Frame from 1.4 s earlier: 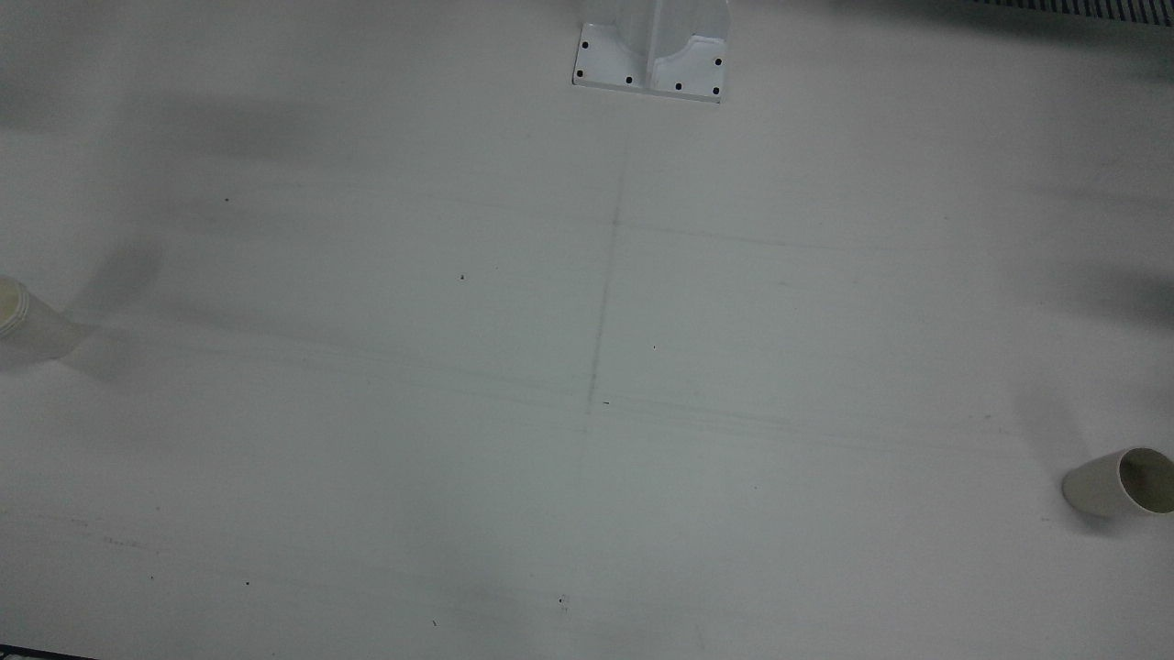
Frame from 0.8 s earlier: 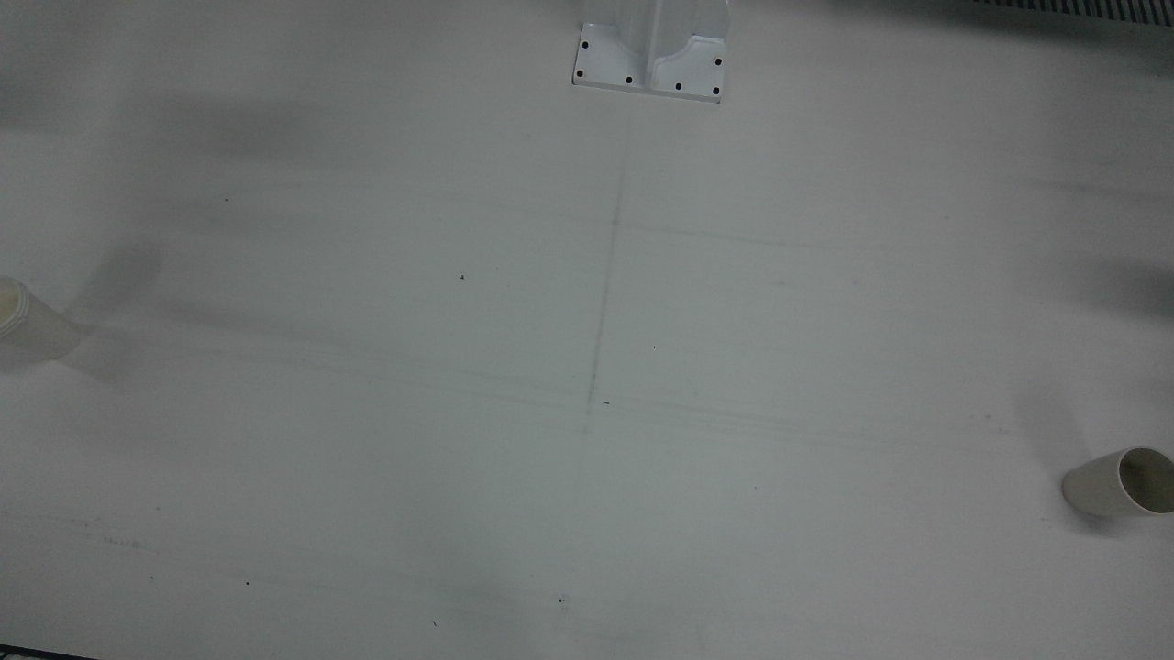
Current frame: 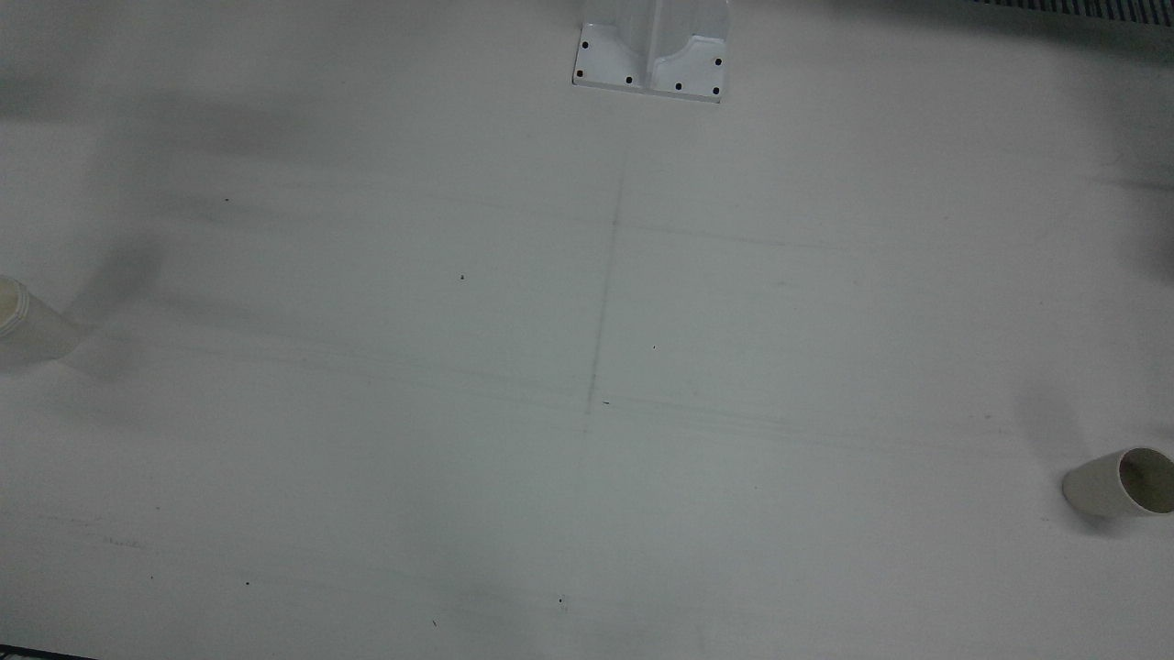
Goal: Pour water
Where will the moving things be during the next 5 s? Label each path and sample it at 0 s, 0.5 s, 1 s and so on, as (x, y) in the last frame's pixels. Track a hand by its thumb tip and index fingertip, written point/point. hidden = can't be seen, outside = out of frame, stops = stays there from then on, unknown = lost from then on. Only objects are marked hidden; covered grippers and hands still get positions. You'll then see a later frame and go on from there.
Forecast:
right robot hand: outside outside outside outside outside outside outside outside (1113, 431)/(1172, 595) (1100, 433)/(1169, 598) (1086, 436)/(1138, 572)

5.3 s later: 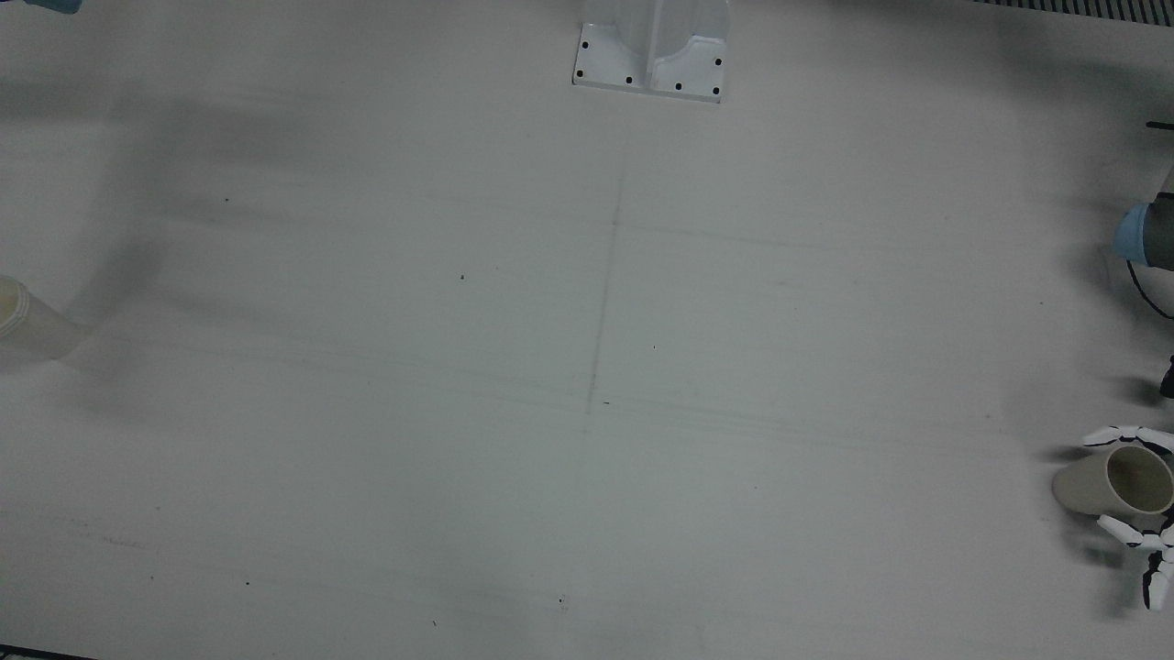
white paper cup: (29, 321) (29, 321) (29, 321) (29, 320) (28, 319) (28, 318) (43, 311) (66, 303) (62, 280) (34, 244) (15, 212)
beige cup: (1113, 482) (1115, 480) (1116, 478) (1121, 476) (1133, 476) (1145, 475) (1154, 472) (1163, 468) (1140, 467) (1089, 468) (1001, 451)
left robot hand: outside outside outside outside outside (20, 259)/(0, 337) (38, 261)/(18, 335) (64, 264)/(45, 332) (63, 246)/(52, 318) (36, 209)/(40, 296) (16, 174)/(28, 274)
right robot hand: (1082, 442)/(1101, 521) (1082, 442)/(1103, 517) (1082, 443)/(1105, 512) (1087, 444)/(1112, 510) (1101, 445)/(1128, 511) (1115, 445)/(1145, 511) (1125, 443)/(1157, 509) (1135, 438)/(1167, 504) (1110, 436)/(1141, 503) (1054, 435)/(1080, 504) (964, 417)/(983, 485)

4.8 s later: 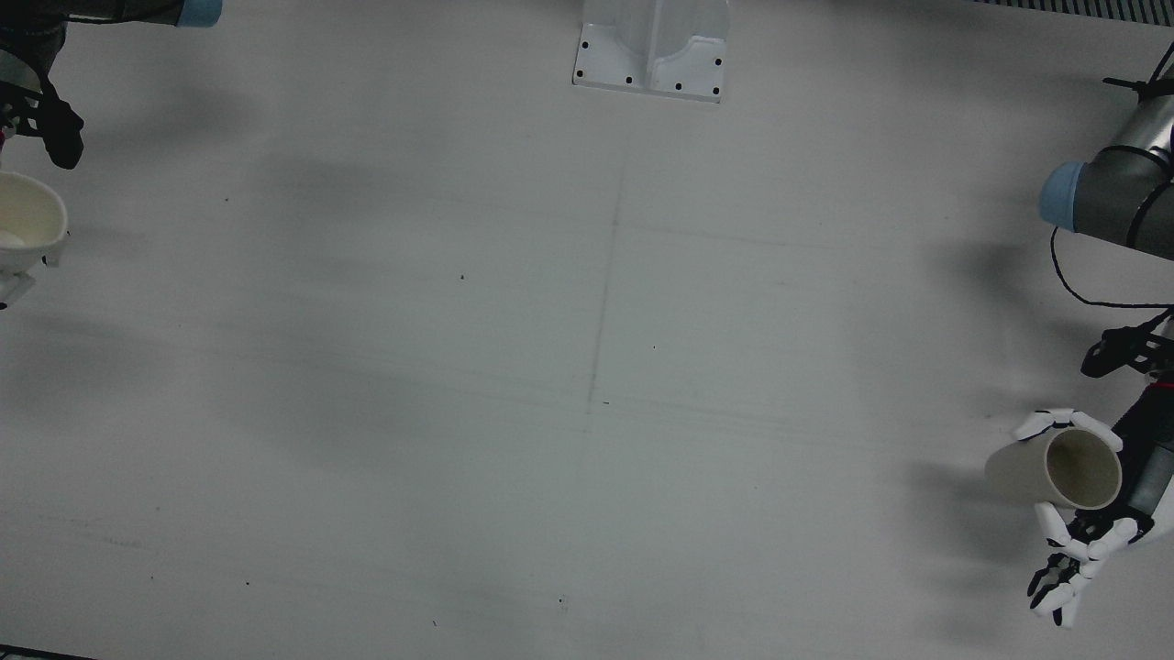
white paper cup: (15, 220) (16, 196) (24, 176) (140, 197) (255, 219) (368, 236) (431, 246) hidden hidden hidden hidden
beige cup: (1055, 469) (893, 416) (736, 363) (627, 309) (533, 265) (539, 284) (595, 320) (712, 375) (829, 430) (1007, 463) (1067, 469)
left robot hand: (18, 183)/(31, 280) (11, 155)/(21, 262) (10, 130)/(18, 244) (109, 151)/(122, 253) (212, 172)/(228, 262) (340, 196)/(344, 273) (411, 209)/(409, 279) outside outside outside outside
right robot hand: (1016, 434)/(1040, 504) (862, 383)/(869, 446) (711, 332)/(703, 389) (624, 273)/(592, 332) (548, 224)/(498, 285) (547, 242)/(503, 307) (592, 276)/(560, 345) (695, 334)/(682, 403) (798, 391)/(805, 461) (970, 427)/(993, 497) (1031, 436)/(1058, 504)

